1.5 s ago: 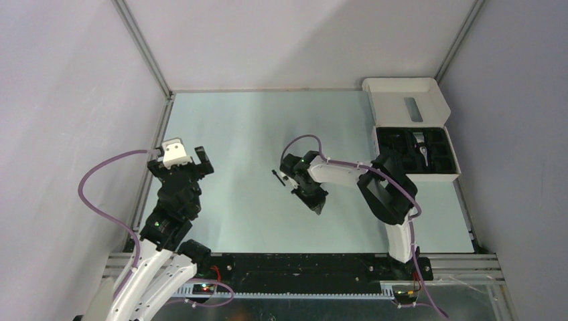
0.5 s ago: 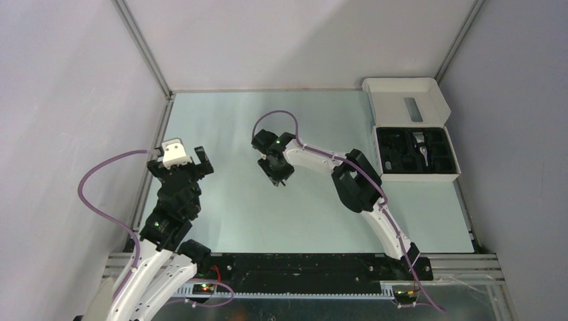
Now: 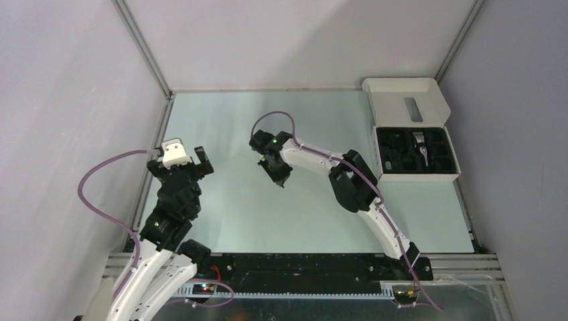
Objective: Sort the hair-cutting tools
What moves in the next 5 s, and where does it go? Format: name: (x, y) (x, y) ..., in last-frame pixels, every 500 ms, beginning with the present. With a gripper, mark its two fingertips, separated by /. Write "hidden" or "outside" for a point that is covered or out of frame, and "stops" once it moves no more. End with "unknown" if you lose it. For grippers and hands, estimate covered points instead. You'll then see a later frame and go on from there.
small black cleaning brush: (278, 179) (296, 198) (315, 216) stops
robot's right gripper: (282, 184)/(283, 183) (312, 213)/(312, 213) (313, 221)/(320, 215) (308, 210)/(314, 206) (309, 210)/(313, 206) (311, 209)/(313, 208) (312, 203)/(313, 203) (320, 187)/(320, 187) (319, 208)/(328, 204) (313, 213)/(320, 211) (314, 214)/(318, 213)

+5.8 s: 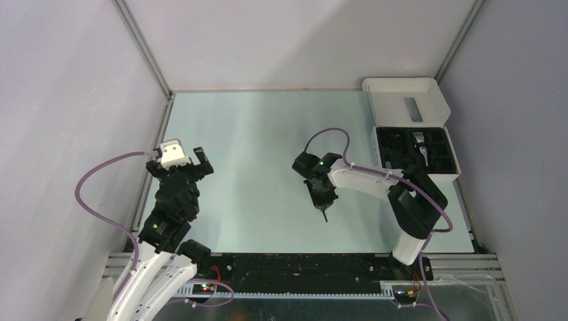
small black cleaning brush: (324, 211) (359, 183) (395, 168) hidden hidden hidden hidden hidden hidden hidden hidden
robot's right gripper: (323, 208)/(323, 208) (358, 181)/(358, 181) (397, 165)/(397, 165) (403, 159)/(403, 159) (398, 158)/(398, 158) (397, 157)/(397, 157) (398, 152)/(400, 153) (399, 152)/(399, 152) (397, 155)/(397, 155) (399, 158)/(399, 158) (402, 158)/(403, 158)

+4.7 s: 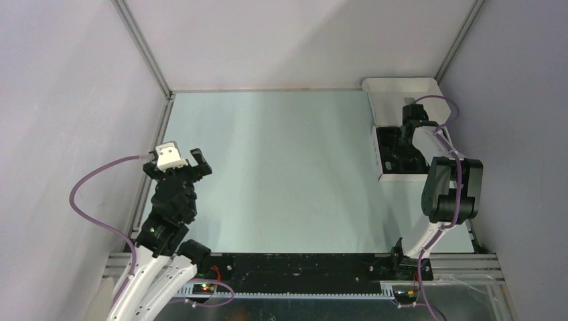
robot's right gripper: (401, 161)/(401, 161) (402, 151)/(404, 151) (397, 148)/(399, 148) (397, 151)/(397, 151) (396, 151)/(397, 151) (400, 150)/(402, 151) (400, 157)/(400, 157) (399, 160)/(399, 160) (400, 158)/(403, 159) (385, 155)/(392, 156) (379, 161)/(382, 161)

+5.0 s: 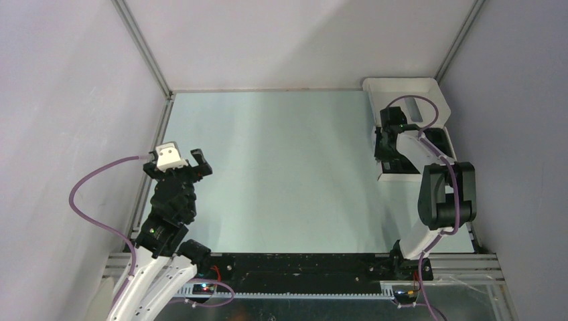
white hair clipper kit box: (411, 130) (384, 137) (328, 151) (297, 161) (298, 161) (298, 161) (299, 160) (300, 156) (300, 163) (303, 174) (305, 187)
robot's left gripper: (169, 158)/(199, 149) (170, 158)/(199, 149) (169, 159)/(199, 150) (181, 156)/(210, 148) (211, 138)/(236, 129) (237, 125)/(256, 120) (250, 130)/(252, 130) (257, 126)/(257, 126) (257, 137)/(257, 137) (259, 153)/(263, 153) (257, 172)/(272, 173)
robot's right gripper: (379, 160)/(381, 161) (357, 164)/(358, 164) (294, 192)/(295, 192) (255, 192)/(260, 191) (316, 129)/(327, 130) (319, 116)/(327, 116) (324, 117)/(324, 117) (332, 118)/(332, 118) (334, 129)/(334, 129) (338, 147)/(339, 147) (341, 176)/(344, 176)

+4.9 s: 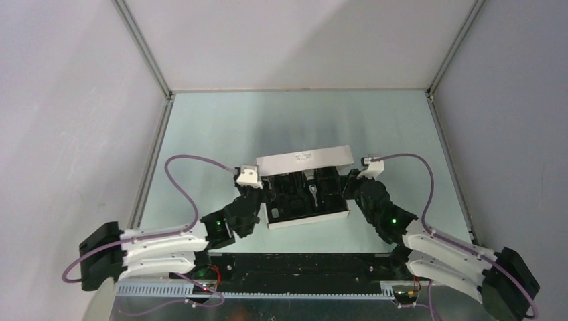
white hair clipper kit box: (305, 186) (306, 191) (306, 193) (306, 194) (306, 193) (305, 172) (305, 166) stops
robot's left gripper: (258, 172)/(272, 173) (241, 183)/(257, 184) (230, 161)/(251, 158) (254, 190)/(273, 186) (262, 190)/(279, 182) (266, 161)/(282, 151) (256, 162)/(275, 158) (253, 183)/(273, 183) (262, 185)/(281, 186) (263, 187)/(282, 185) (265, 196)/(284, 193)
robot's right gripper: (341, 175)/(344, 175) (352, 187)/(366, 188) (361, 165)/(378, 166) (337, 182)/(352, 184) (325, 175)/(340, 181) (326, 148)/(338, 154) (336, 160)/(351, 163) (338, 185)/(352, 189) (337, 185)/(344, 187) (338, 188)/(344, 191) (337, 193)/(343, 196)

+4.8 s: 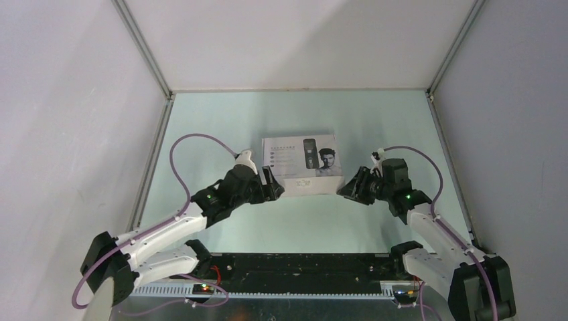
robot's right gripper: (338, 192)/(343, 195) (336, 193)/(343, 196) (340, 184)/(357, 187) (331, 183)/(346, 187) (329, 187)/(342, 191) stops

